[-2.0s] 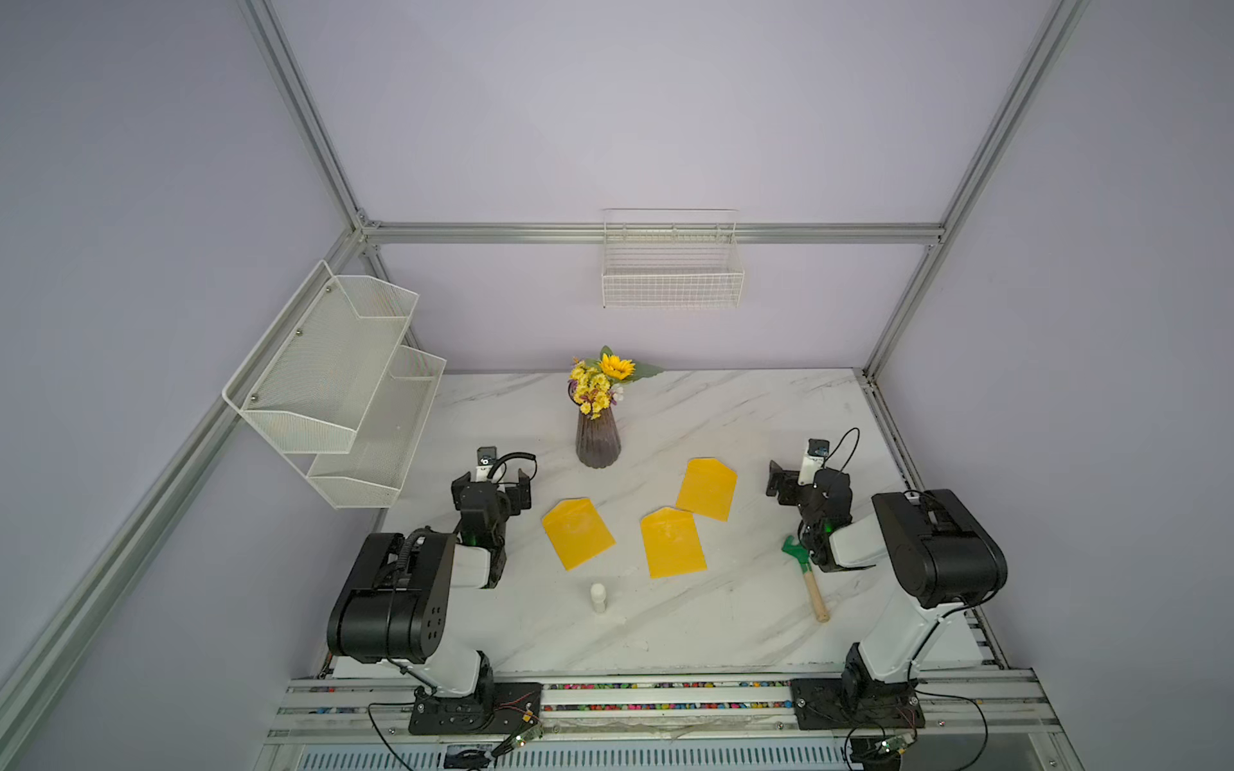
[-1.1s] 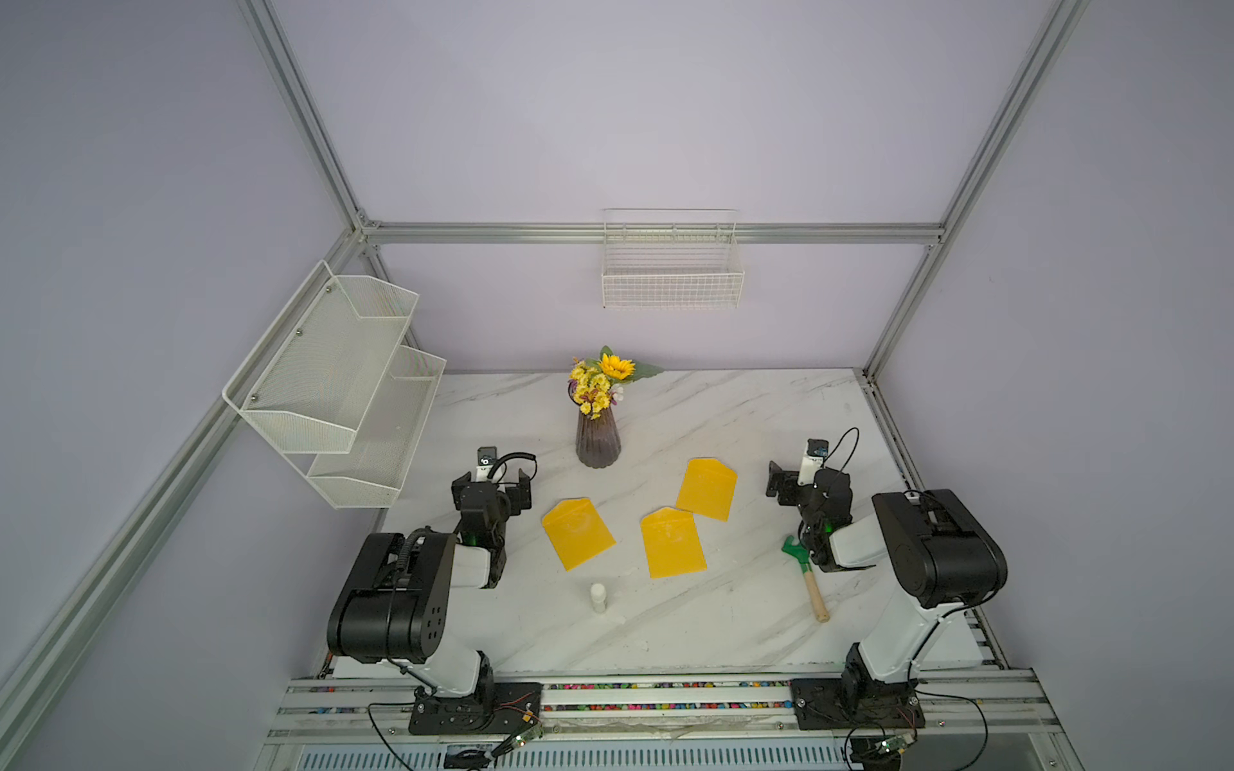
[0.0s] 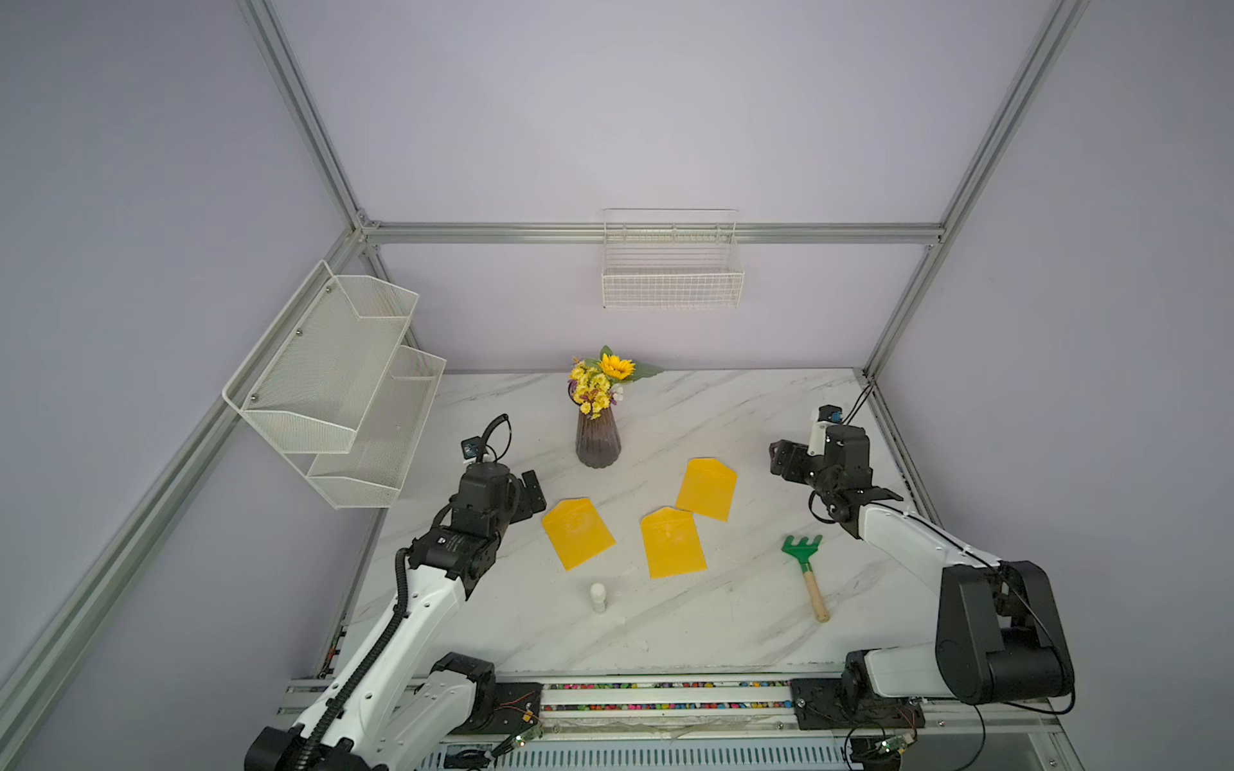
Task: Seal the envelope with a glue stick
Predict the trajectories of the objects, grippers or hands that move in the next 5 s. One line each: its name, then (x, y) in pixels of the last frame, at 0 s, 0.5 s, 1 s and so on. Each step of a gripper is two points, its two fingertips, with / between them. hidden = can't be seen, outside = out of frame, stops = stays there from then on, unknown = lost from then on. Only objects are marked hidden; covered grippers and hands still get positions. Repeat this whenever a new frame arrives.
white glue stick: (598, 598) (598, 598) (598, 598) (598, 598) (598, 598) (598, 598) (598, 597) (598, 594) hidden (636, 560) (645, 557)
robot's left gripper: (484, 493)/(533, 479) (536, 532)/(586, 527) (573, 564)/(614, 564) (586, 586)/(617, 587) (586, 596)/(609, 596) (589, 596)/(603, 596) (587, 596)/(603, 597) (590, 594)/(603, 594) (604, 573)/(616, 575) (626, 557)/(638, 560) (630, 552)/(642, 554)
robot's right gripper: (771, 446)/(807, 453) (762, 455)/(794, 461) (764, 453)/(797, 459) (769, 454)/(803, 461) (773, 452)/(807, 458) (775, 452)/(807, 458) (776, 453)/(806, 458) (776, 453)/(806, 458) (746, 455)/(770, 458) (676, 503)/(688, 484) (655, 569)/(656, 532)

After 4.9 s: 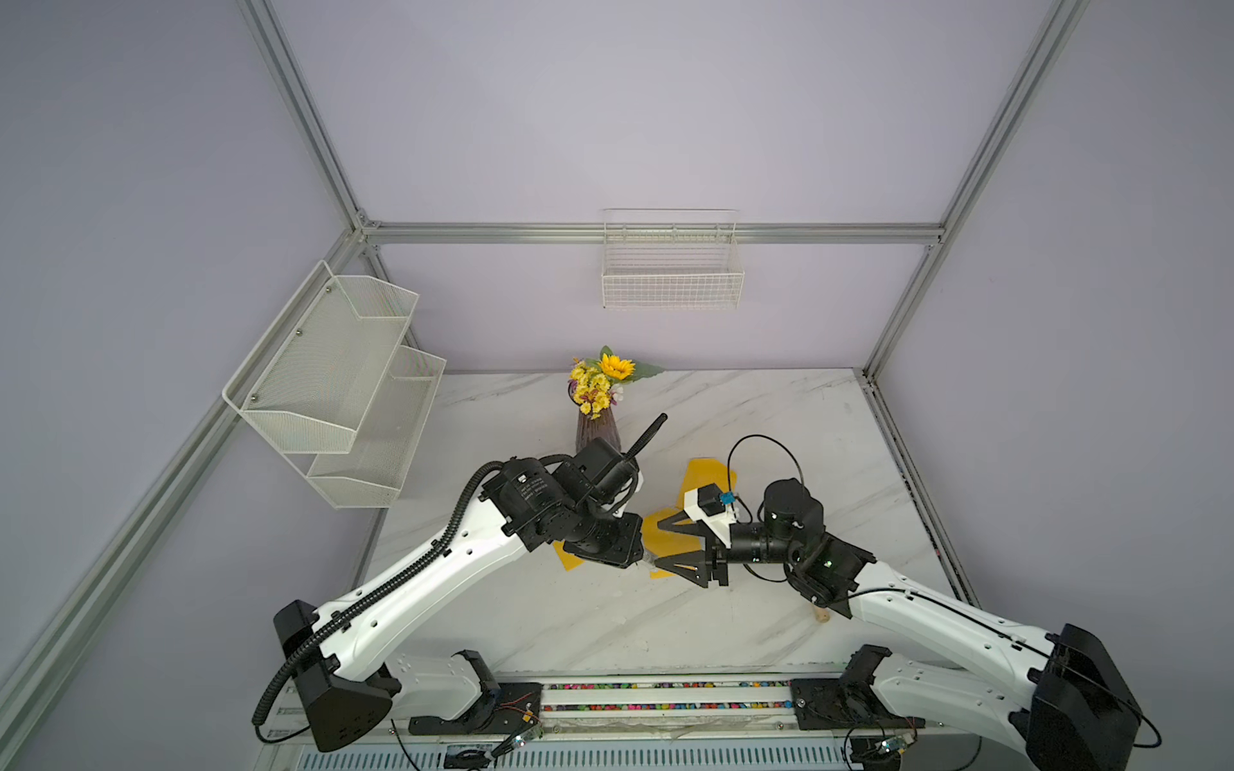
white glue stick: (644, 557) (653, 554) (653, 551) (653, 544) (655, 537) (657, 530) (660, 524) (664, 523) (665, 523) (666, 522) (668, 508)
clear glue stick cap: hidden hidden hidden (638, 534) (634, 528) (629, 524) (625, 520) hidden hidden hidden (513, 534)
robot's left gripper: (628, 553)/(640, 556) (636, 552)/(648, 554) (636, 547)/(648, 548) (632, 536)/(643, 537) (628, 527)/(638, 527) (628, 525)/(637, 524) (620, 523)/(629, 520) (576, 511)/(586, 509) (520, 526)/(531, 524) (510, 543)/(522, 538) (502, 534)/(532, 524)
robot's right gripper: (657, 563)/(659, 527) (648, 581)/(648, 552) (642, 571)/(642, 555) (640, 558)/(641, 543) (639, 548)/(642, 532) (641, 544)/(644, 529) (660, 538)/(666, 524) (664, 536)/(670, 522) (665, 538)/(671, 524) (667, 538)/(672, 524) (664, 528)/(671, 515)

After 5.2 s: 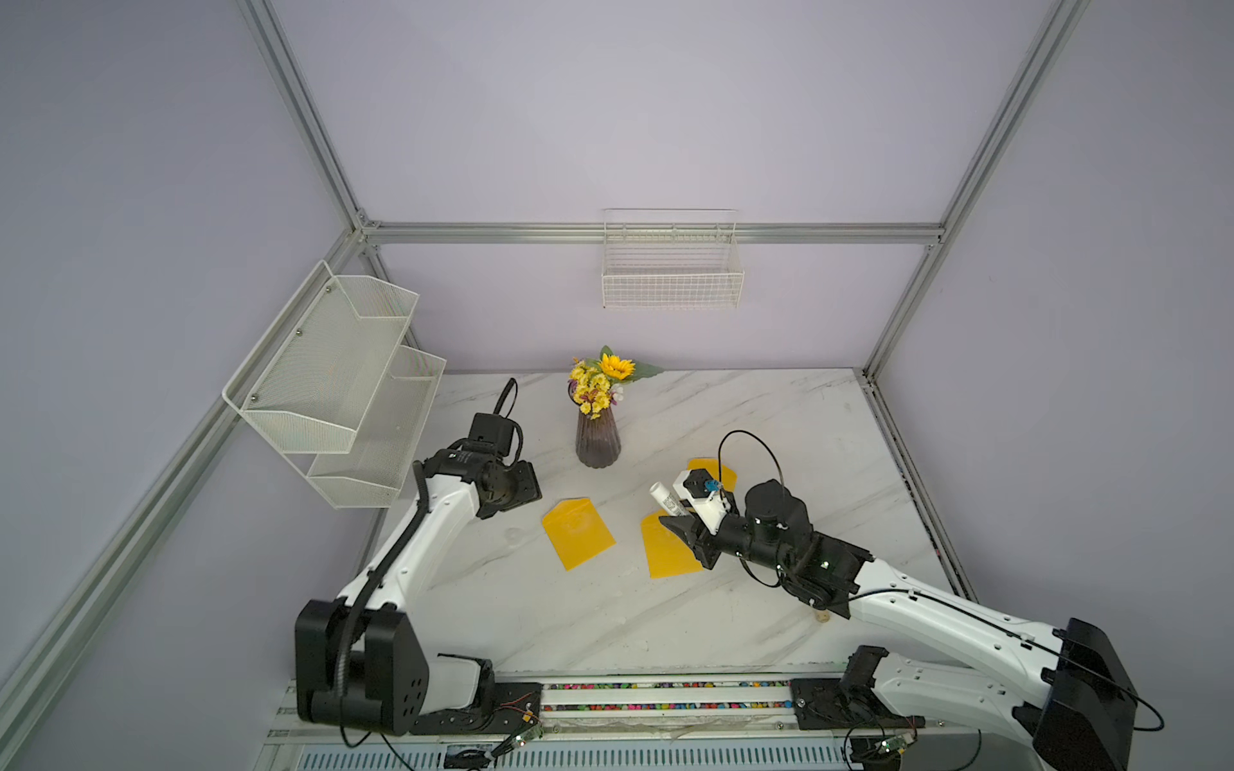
white glue stick: (669, 501) (676, 483) (687, 480) (690, 478) (687, 477) (684, 476) (682, 477) (682, 480) (683, 480) stops
robot's left gripper: (503, 503)/(534, 491) (565, 439)/(584, 444) (628, 432)/(639, 460) (676, 457)/(678, 489) (689, 473)/(687, 500) (691, 468)/(690, 498) (691, 469)/(691, 493) (692, 470)/(691, 484) (692, 469)/(692, 483) (691, 460)/(693, 481) (692, 459)/(694, 483)
robot's right gripper: (661, 520)/(668, 508) (663, 499)/(670, 487) (665, 503)/(667, 486) (668, 502)/(668, 485) (661, 502)/(661, 485) (661, 500)/(660, 483) (660, 501)/(660, 484) (661, 503)/(661, 486) stops

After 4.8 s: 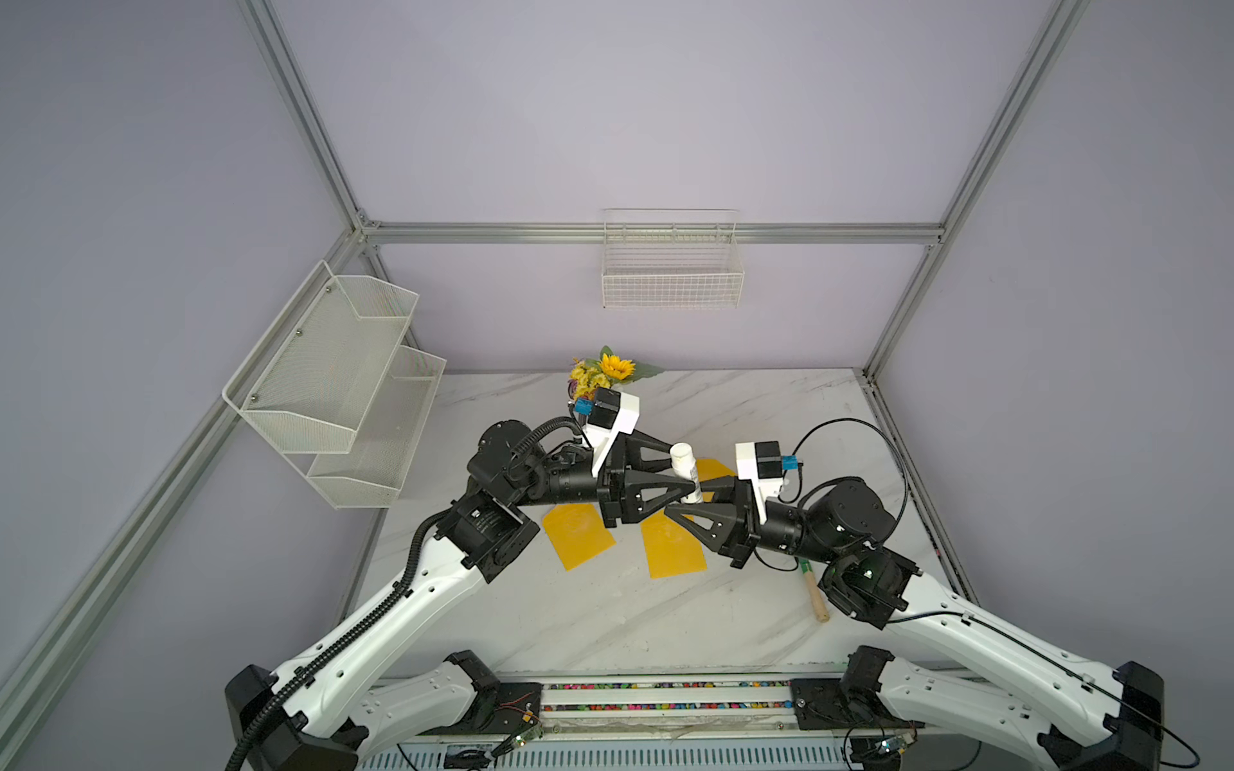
white glue stick: (686, 472) (685, 464) (678, 442) (643, 409) (625, 393) (623, 390) (643, 396) (656, 407) (619, 405) (609, 397) (600, 397)
robot's left gripper: (691, 458)/(693, 485) (694, 462)/(695, 480) (687, 441)/(689, 451) (640, 389)/(642, 390) (626, 383)/(626, 381) (626, 382)/(625, 380) (639, 383)/(640, 384) (670, 400)/(669, 411) (623, 392)/(624, 402) (611, 388)/(610, 389) (602, 389)/(601, 389)
robot's right gripper: (667, 508)/(669, 493) (667, 506)/(668, 491) (670, 489)/(676, 462) (680, 457)/(695, 420) (639, 429)/(661, 391) (635, 413)/(647, 392) (652, 415)/(661, 401) (684, 432)/(674, 429) (723, 416)/(715, 395) (651, 415)/(670, 376) (624, 424)/(637, 392)

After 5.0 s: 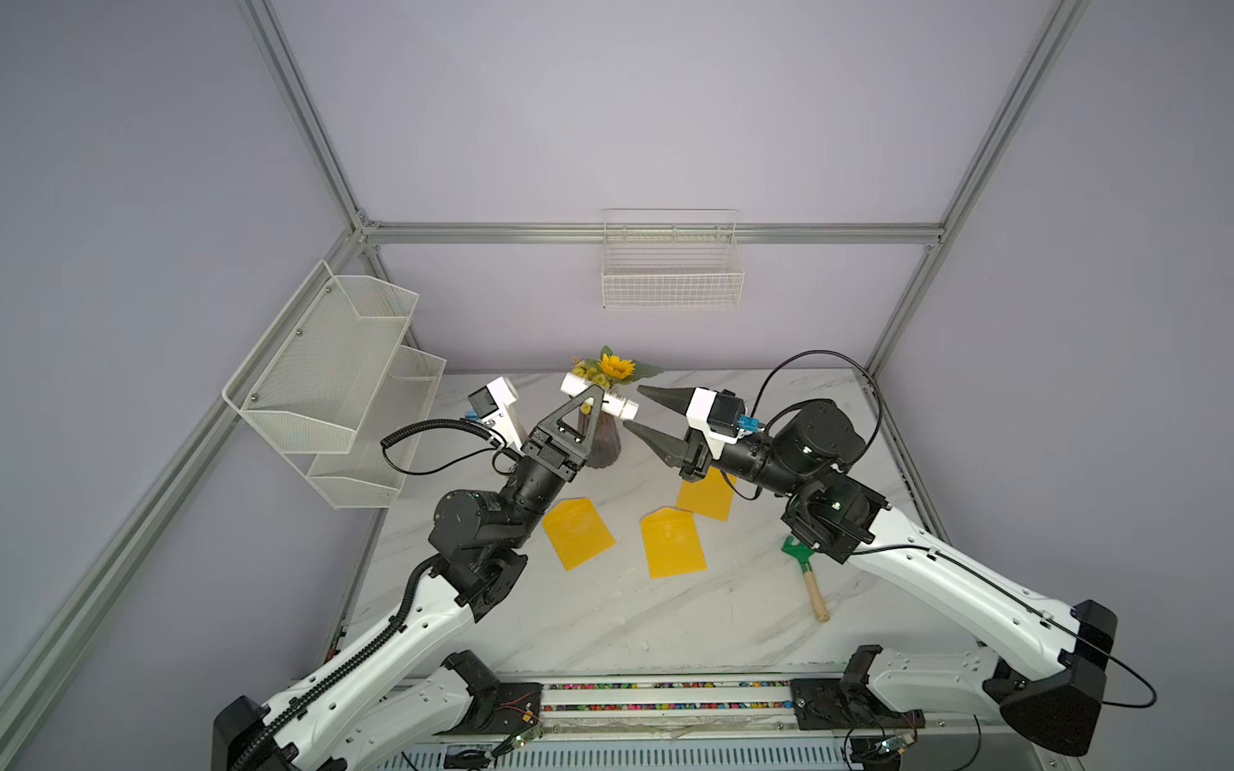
white glue stick: (600, 397) (611, 397) (638, 403) (652, 407) (641, 399) (637, 403) (633, 403) (632, 399) (642, 384) (658, 391) (659, 396)
robot's left gripper: (602, 389)/(601, 389) (604, 387)/(603, 387) (639, 398)/(640, 404) (667, 402)/(667, 415) (640, 388)/(643, 390) (638, 402)/(639, 398) (635, 399)/(635, 395) (635, 396)/(635, 391) (642, 384)/(641, 381) (680, 371)/(676, 380) (673, 406)/(670, 422)
robot's right gripper: (625, 423)/(638, 390) (621, 419)/(628, 401) (657, 432)/(655, 428) (688, 433)/(672, 436) (714, 405)/(719, 378) (639, 425)/(655, 395) (642, 431)/(656, 408) (645, 427)/(659, 405) (651, 414)/(662, 401) (688, 412)/(677, 410) (696, 434)/(674, 429)

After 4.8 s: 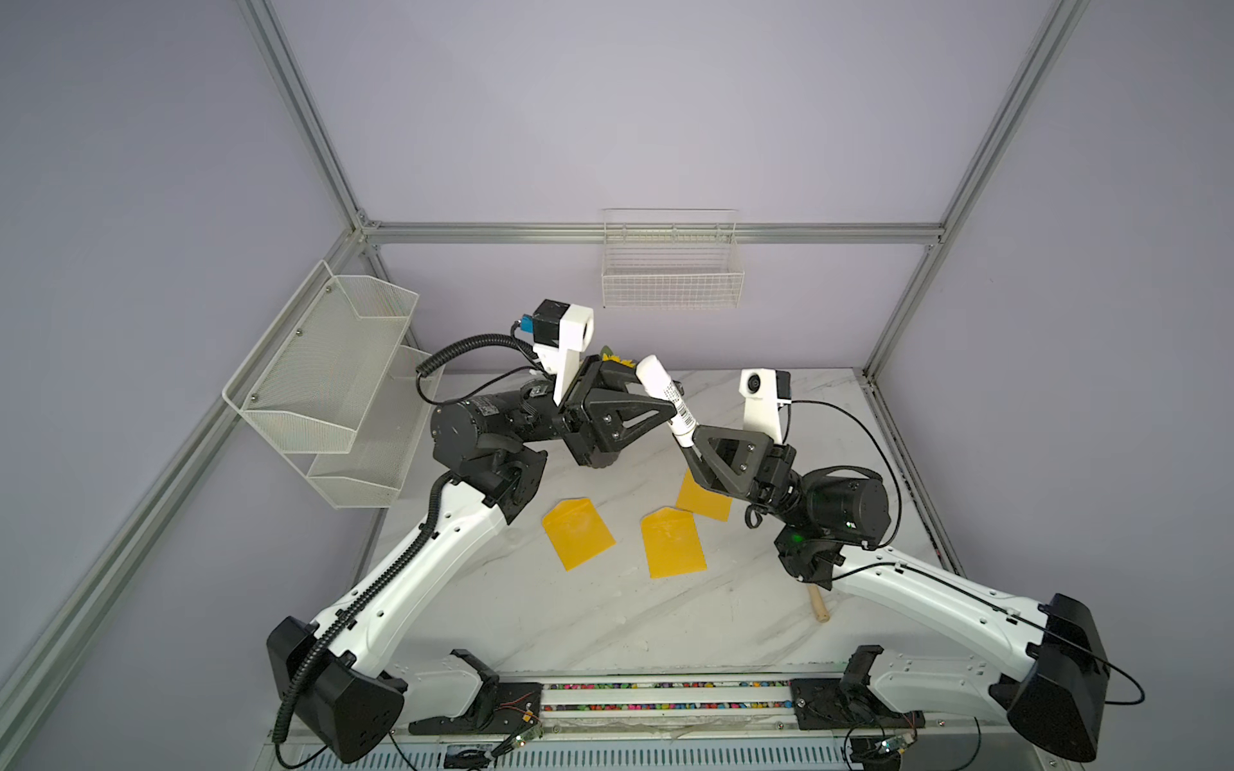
white glue stick: (669, 401) (637, 387) (622, 379) (618, 375) (626, 370) (654, 379) (657, 417) (634, 388) (623, 374) (634, 377) (653, 380)
robot's left gripper: (680, 395)/(675, 409) (637, 384)/(639, 396) (625, 374)/(627, 374) (621, 370)/(622, 369) (624, 366)/(625, 365) (668, 378)/(666, 392) (672, 410)/(668, 430) (631, 371)/(632, 382) (628, 371)/(630, 371) stops
robot's right gripper: (691, 432)/(674, 431) (699, 428)/(697, 409) (642, 415)/(658, 384) (633, 408)/(645, 385) (636, 399)/(647, 382) (682, 413)/(674, 405) (688, 440)/(671, 434) (703, 414)/(705, 387) (637, 407)/(664, 367) (613, 389)/(637, 356) (618, 377)/(630, 360)

